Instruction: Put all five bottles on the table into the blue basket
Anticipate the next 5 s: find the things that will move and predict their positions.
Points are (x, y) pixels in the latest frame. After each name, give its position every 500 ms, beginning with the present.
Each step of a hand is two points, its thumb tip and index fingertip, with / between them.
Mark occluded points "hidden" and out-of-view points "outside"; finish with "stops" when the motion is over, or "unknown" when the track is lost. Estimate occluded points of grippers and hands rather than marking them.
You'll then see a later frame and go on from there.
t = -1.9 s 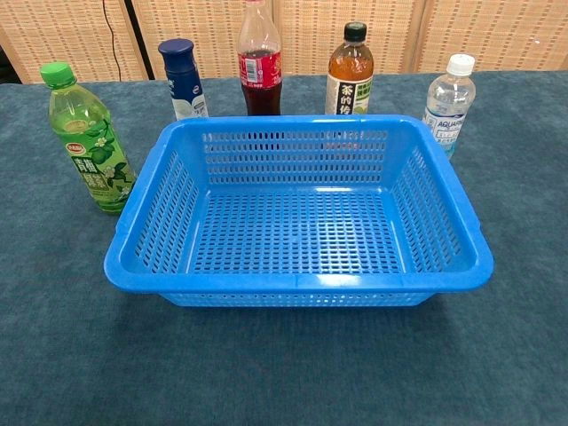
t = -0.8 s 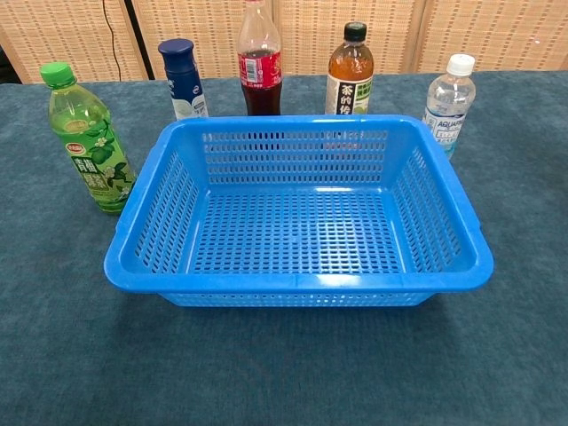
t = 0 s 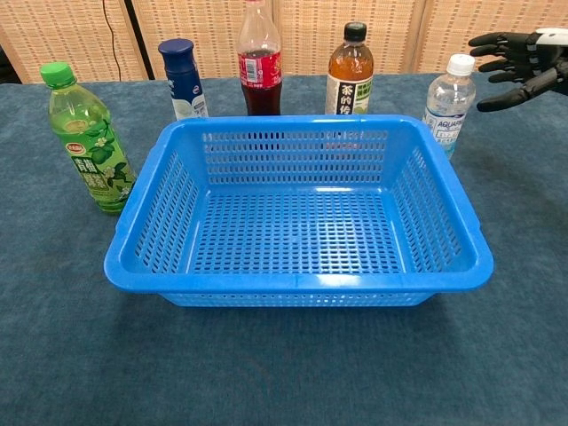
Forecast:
clear water bottle with white cap: (446, 111) (446, 111) (448, 109) (466, 74) (459, 44) (415, 145) (397, 206) (339, 219) (328, 224) (324, 225) (323, 226)
right robot hand: (479, 106)/(470, 43) (454, 116)/(450, 58) (443, 117)/(446, 74) (462, 79)/(468, 50) (483, 34)/(467, 9) (432, 166)/(389, 110) (406, 238)/(363, 169) (432, 244)/(343, 125) outside outside outside

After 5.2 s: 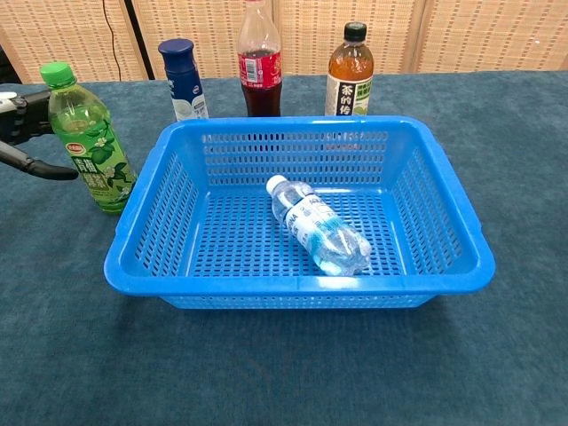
green tea bottle with green cap: (91, 142) (91, 124) (60, 69) (122, 54) (224, 157) (214, 213) (217, 204) stops
left robot hand: (75, 175)/(78, 92) (105, 152)/(112, 94) (75, 99)/(93, 64) (121, 82)/(158, 26) (224, 204)/(253, 121) (210, 207)/(249, 120) (127, 57)/(123, 9) (63, 42)/(53, 3) (137, 85)/(127, 23) (181, 98)/(171, 50) (195, 98)/(196, 71)

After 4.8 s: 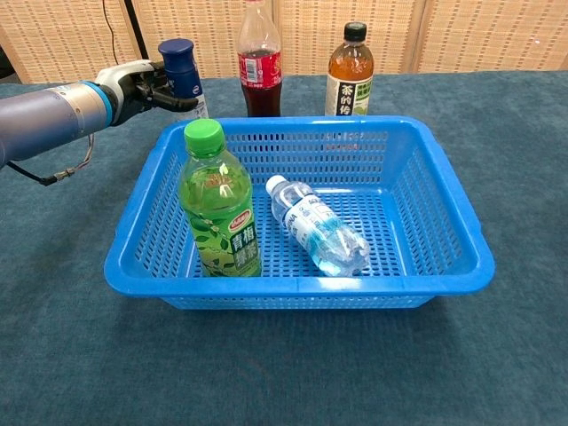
navy and white yogurt bottle: (186, 96) (182, 81) (152, 27) (148, 50) (220, 130) (207, 149) stops
left robot hand: (196, 103)/(190, 66) (188, 84)/(199, 70) (152, 27)/(174, 24) (146, 53)/(181, 34) (211, 160)/(252, 121) (177, 103)/(206, 7) outside outside outside outside outside
right robot hand: outside outside outside outside outside outside outside (518, 85)/(497, 0) (436, 80)/(422, 7) (368, 94)/(368, 35) (333, 87)/(344, 41)

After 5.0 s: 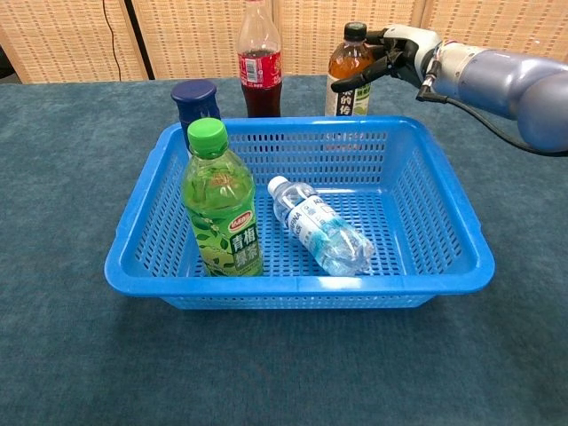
clear water bottle with white cap: (322, 227) (322, 227) (322, 227) (322, 227) (322, 227) (296, 231) (263, 237) (273, 236) stops
green tea bottle with green cap: (222, 203) (222, 203) (222, 203) (222, 203) (223, 203) (209, 208) (187, 215) stops
amber tea bottle with black cap: (349, 89) (369, 41) (409, 12) (434, 44) (397, 127) (368, 192) (355, 216) stops
right robot hand: (333, 87)/(344, 41) outside outside outside (401, 105)/(385, 42) (424, 88)/(398, 17) (421, 37)/(411, 0) (349, 53)/(347, 0) (264, 52)/(269, 0) (242, 61)/(251, 4) (253, 52)/(264, 31)

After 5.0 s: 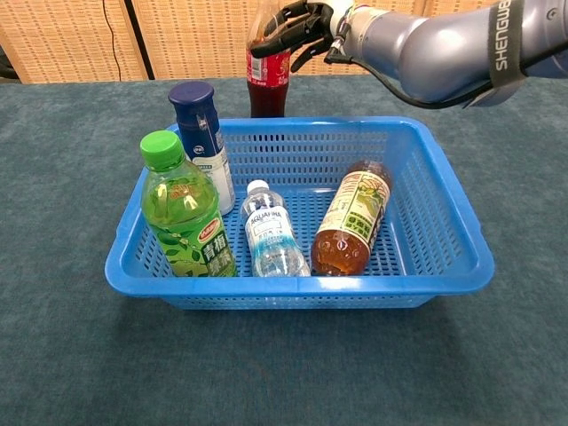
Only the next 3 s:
clear water bottle with white cap: (272, 237) (272, 237) (272, 237) (272, 237) (269, 237) (258, 238) (258, 238)
amber tea bottle with black cap: (352, 216) (352, 216) (352, 216) (352, 216) (346, 215) (321, 214) (323, 214)
cola bottle with red label: (268, 67) (277, 21) (324, 11) (388, 52) (413, 124) (345, 189) (324, 236)
right robot hand: (253, 52)/(264, 31) outside outside (394, 28)/(367, 11) (442, 107)/(392, 44) (455, 97)/(375, 0) outside

